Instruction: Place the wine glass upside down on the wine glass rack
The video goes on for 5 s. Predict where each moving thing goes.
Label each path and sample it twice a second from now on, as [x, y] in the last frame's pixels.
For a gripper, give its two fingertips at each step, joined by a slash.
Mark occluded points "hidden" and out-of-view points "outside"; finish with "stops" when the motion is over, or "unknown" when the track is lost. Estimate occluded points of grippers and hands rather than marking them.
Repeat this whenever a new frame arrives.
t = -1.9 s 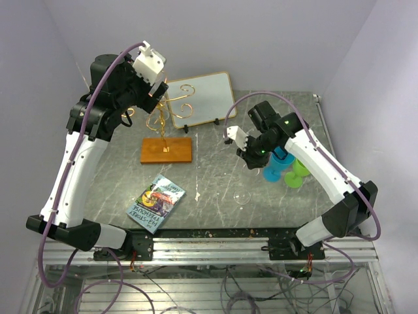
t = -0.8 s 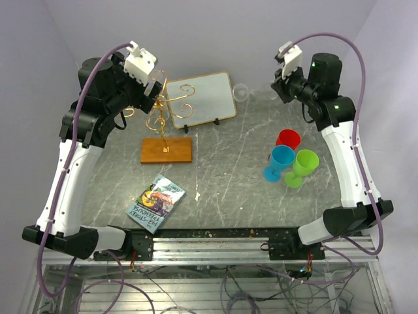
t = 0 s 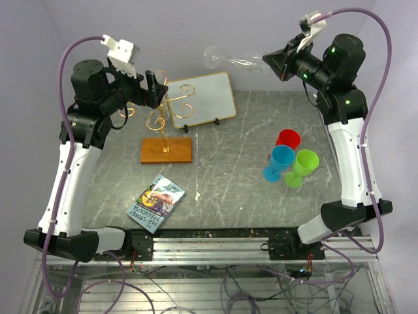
clear champagne flute: [240, 61] [227, 67] [224, 72] [223, 74] [222, 76] [214, 77] [192, 63] [194, 65] [206, 76] [207, 89] [198, 92]
robot's left gripper: [144, 77]/[167, 87] [169, 78]/[184, 81] [181, 77]/[190, 79] [185, 78]/[191, 79] [188, 79]/[188, 79] [179, 77]/[179, 77] [157, 67]/[157, 67] [156, 45]/[156, 45] [178, 54]/[178, 54] [195, 68]/[195, 68] [189, 71]/[189, 71]
robot's right gripper: [264, 56]/[265, 55] [253, 60]/[254, 59] [249, 67]/[249, 66] [248, 67]/[249, 66] [247, 68]/[248, 67] [245, 75]/[253, 65] [249, 76]/[260, 62] [254, 78]/[268, 62] [260, 81]/[274, 66] [260, 84]/[274, 69] [260, 86]/[274, 71]

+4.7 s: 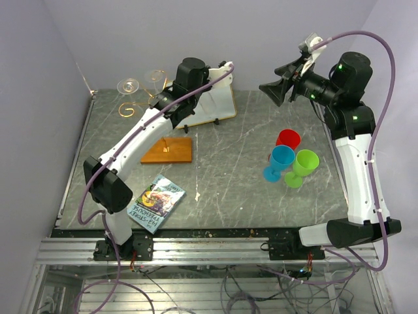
clear champagne flute: [203, 92] [194, 92] [187, 96] [181, 99] [178, 101] [176, 103] [186, 105] [191, 104] [195, 103] stops
robot's left gripper: [192, 72]/[192, 72] [185, 71]/[185, 71] [180, 77]/[180, 77] [175, 77]/[175, 77] [173, 81]/[173, 81] [173, 83]/[173, 83] [179, 86]/[179, 86] [184, 85]/[184, 85] [189, 83]/[189, 83] [190, 81]/[190, 81] [187, 79]/[187, 79]
robot's right gripper: [260, 85]/[274, 71] [260, 86]/[274, 71] [261, 87]/[274, 72] [263, 86]/[277, 71] [264, 86]/[277, 71] [264, 86]/[278, 72] [265, 86]/[278, 72] [269, 83]/[289, 68] stops

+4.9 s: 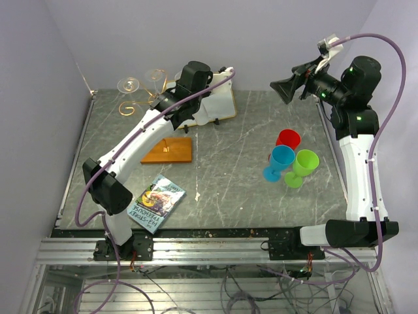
clear champagne flute: [195, 103] [193, 104] [192, 105] [189, 106] stops
robot's left gripper: [187, 79]/[187, 79] [186, 82]/[186, 82] [185, 85]/[185, 86] [184, 85]/[185, 88] [181, 85]/[184, 91] [175, 83]/[181, 95] [170, 84]/[176, 98] [152, 90]/[170, 114] [130, 108]/[152, 130] [122, 115]/[145, 136] [122, 118]/[144, 138]
robot's right gripper: [271, 83]/[292, 69] [271, 84]/[291, 70] [273, 84]/[292, 71] [273, 84]/[293, 71] [274, 84]/[293, 71] [275, 84]/[294, 71] [276, 83]/[296, 70] [288, 103]/[313, 91] [300, 118]/[322, 111] [296, 136]/[309, 132] [295, 140]/[301, 139]

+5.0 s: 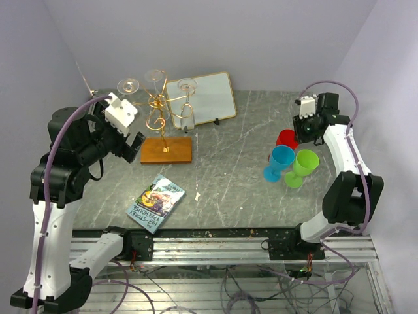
red plastic wine glass: [285, 144] [287, 135] [279, 105] [268, 78] [255, 62] [234, 59] [213, 62] [192, 71] [187, 76] [185, 78] [180, 83]
robot's left gripper: [121, 118]/[144, 138] [116, 123]/[140, 141] [110, 129]/[135, 141] [97, 118]/[125, 124] [89, 80]/[118, 84] [97, 70]/[124, 73] [112, 64]/[136, 68] [145, 71]/[161, 73] [154, 78]/[161, 79] [159, 80]/[159, 80] [153, 80]/[153, 80]
robot's right gripper: [295, 140]/[301, 139] [297, 128]/[298, 127] [295, 93]/[296, 93] [277, 71]/[278, 70] [276, 47]/[277, 46] [245, 50]/[246, 50] [234, 51]/[234, 50] [210, 61]/[210, 60] [203, 63]/[204, 62] [203, 64]/[204, 63] [202, 73]/[208, 63]

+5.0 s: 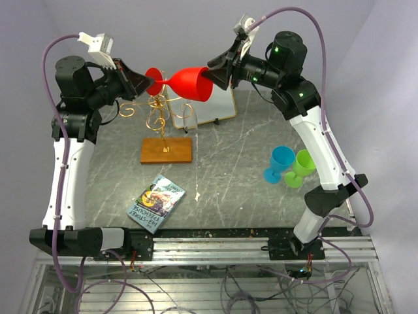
red plastic wine glass: [181, 83] [167, 81] [150, 79] [122, 77] [121, 113] [127, 141] [133, 141] [136, 137] [141, 129] [144, 126] [142, 124]
robot's left gripper: [154, 80]/[154, 80] [138, 77]/[138, 77] [118, 74]/[118, 74] [83, 65]/[83, 65] [91, 86]/[91, 86] [111, 115]/[111, 115] [122, 115]/[122, 115] [126, 111]/[126, 111] [140, 105]/[140, 105] [138, 100]/[138, 100] [135, 99]/[135, 99]
robot's right gripper: [202, 72]/[207, 64] [206, 83]/[220, 59] [234, 74]/[251, 51] [235, 77]/[251, 55] [236, 79]/[251, 58] [235, 81]/[250, 60] [235, 84]/[249, 63] [235, 84]/[250, 63] [237, 84]/[252, 64] [241, 83]/[256, 63] [242, 83]/[257, 63]

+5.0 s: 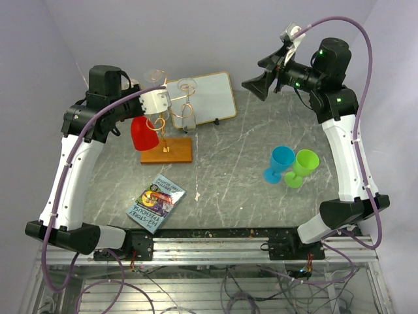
red plastic wine glass: [142, 124] [141, 124] [136, 122] [132, 125] [130, 127] [127, 130] [128, 132] [130, 134] [132, 136] [133, 135] [134, 133]
robot's left gripper: [135, 99]/[135, 99] [134, 99]/[134, 99] [131, 99]/[131, 99] [127, 101]/[127, 101] [126, 104]/[126, 104] [123, 105]/[123, 105] [124, 108]/[124, 108] [128, 110]/[128, 110] [132, 112]/[132, 112] [132, 115]/[133, 118] [132, 117]/[133, 123]
robot's right gripper: [242, 83]/[257, 63] [243, 83]/[258, 64] [245, 83]/[259, 64] [246, 83]/[261, 63] [248, 83]/[263, 64] [249, 83]/[263, 64] [249, 84]/[263, 65] [250, 83]/[264, 65] [251, 83]/[265, 65] stops

